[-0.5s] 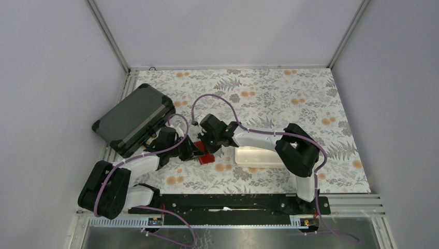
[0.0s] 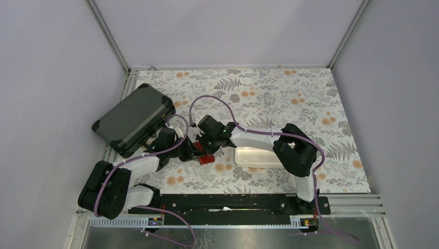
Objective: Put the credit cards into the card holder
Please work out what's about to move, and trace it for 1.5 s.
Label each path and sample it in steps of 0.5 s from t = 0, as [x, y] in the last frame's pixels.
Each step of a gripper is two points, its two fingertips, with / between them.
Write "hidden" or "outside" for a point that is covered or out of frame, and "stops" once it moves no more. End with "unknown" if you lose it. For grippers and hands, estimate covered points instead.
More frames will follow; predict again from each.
robot's left gripper: [203, 155]/[204, 154] [203, 155]/[204, 154] [191, 154]/[204, 148] [165, 135]/[181, 127]
robot's right gripper: [205, 154]/[205, 154] [206, 156]/[211, 153] [208, 147]/[219, 139] [257, 123]/[273, 123]

